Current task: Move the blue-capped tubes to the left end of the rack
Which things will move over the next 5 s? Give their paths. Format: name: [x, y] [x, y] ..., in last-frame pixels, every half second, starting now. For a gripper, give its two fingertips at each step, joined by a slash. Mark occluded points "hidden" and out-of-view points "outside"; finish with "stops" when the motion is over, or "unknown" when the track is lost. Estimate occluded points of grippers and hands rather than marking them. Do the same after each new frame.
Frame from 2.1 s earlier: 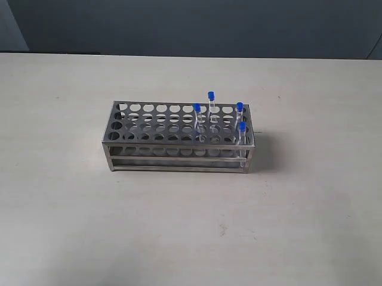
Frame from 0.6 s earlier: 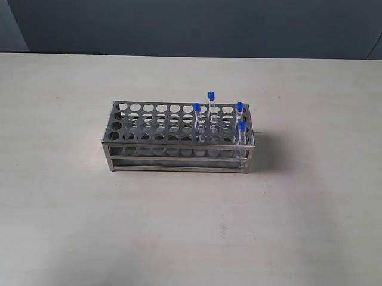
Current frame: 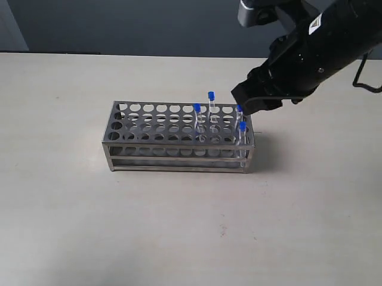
blue-capped clear tube: [242, 145] [242, 145] [242, 143] [242, 130] [242, 91] [188, 68] [126, 76] [123, 97] [123, 104] [123, 111] [122, 116]
robot's right gripper: [238, 110]/[259, 102] [224, 128]/[245, 121] [233, 133]/[243, 128] [237, 116]/[244, 113] [240, 67]/[248, 65] [163, 48]/[170, 44] [116, 63]/[122, 59] [114, 81]/[120, 77] [112, 103]/[117, 100] [100, 73]/[121, 63] [155, 80]/[175, 67]

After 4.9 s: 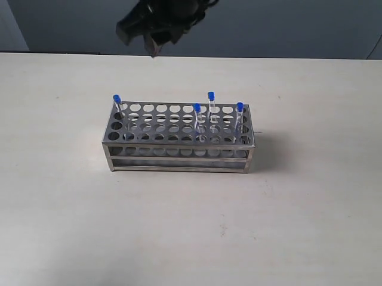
blue-capped clear tube: [199, 125] [199, 125] [199, 125] [200, 124] [201, 91] [154, 81] [133, 88] [121, 97] [116, 95] [117, 70] [118, 77]
robot's right gripper: [145, 58]/[167, 46] [185, 111]/[199, 100] [185, 123]/[198, 111] [193, 120]/[198, 115] [193, 86]/[199, 81] [152, 66]/[158, 61] [121, 75]/[127, 71] [116, 94]/[121, 89] [113, 91]/[118, 86] [117, 69]/[123, 64] [117, 84]/[124, 79]

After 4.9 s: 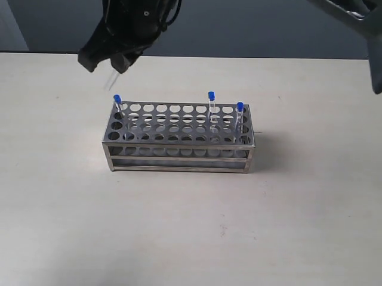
blue-capped clear tube: [118, 71] [120, 102] [124, 105] [127, 107] [128, 107] [127, 110] [126, 110] [123, 115] [121, 122] stops
robot's right gripper: [114, 68]/[120, 63] [115, 99]/[122, 94] [128, 115]/[134, 109] [130, 107]/[135, 102] [134, 107]/[138, 101] [130, 113]/[135, 106] [129, 110]/[133, 104] [121, 105]/[126, 99] [106, 109]/[111, 104] [104, 111]/[118, 97] [148, 74]/[163, 60]

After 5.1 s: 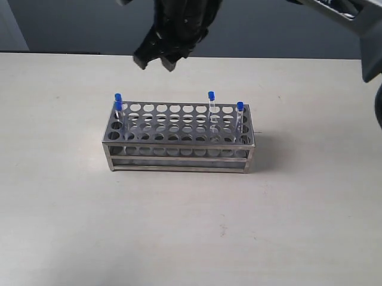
blue-capped clear tube: [213, 113] [213, 113] [213, 113] [213, 102] [214, 76] [156, 86] [129, 99] [114, 109] [112, 107] [113, 108] [118, 114]
robot's right gripper: [164, 72]/[180, 59] [193, 90]/[210, 82] [197, 104]/[209, 98] [202, 93]/[207, 91] [203, 55]/[209, 52] [138, 67]/[144, 63] [98, 76]/[104, 72] [96, 91]/[102, 87] [90, 87]/[96, 84] [91, 87]/[97, 83] [98, 96]/[104, 92]

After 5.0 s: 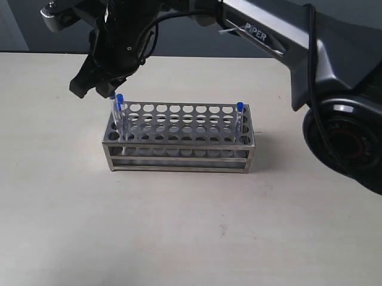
blue-capped clear tube: [118, 114] [119, 126] [119, 133] stops
blue-capped clear tube: [238, 123] [238, 123] [238, 123] [238, 123] [238, 123] [238, 123] [239, 123] [214, 102] [180, 96] [134, 114] [114, 127]
robot's right gripper: [98, 96]/[104, 92] [102, 112]/[107, 108] [98, 118]/[114, 107] [131, 43]/[149, 31] [219, 101]/[236, 91] [227, 108]/[242, 99] [230, 119]/[236, 116] [235, 80]/[242, 76] [128, 91]/[135, 85] [104, 104]/[111, 98] [103, 116]/[109, 110]

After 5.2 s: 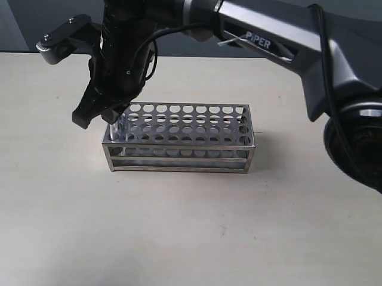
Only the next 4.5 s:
blue-capped clear tube: [114, 130] [114, 140] [114, 144] stops
robot's right gripper: [102, 123]/[109, 117] [100, 134]/[106, 128] [101, 140]/[107, 135] [95, 148]/[114, 131] [95, 84]/[119, 66] outside [263, 153]/[263, 153] [247, 66]/[247, 66] outside outside

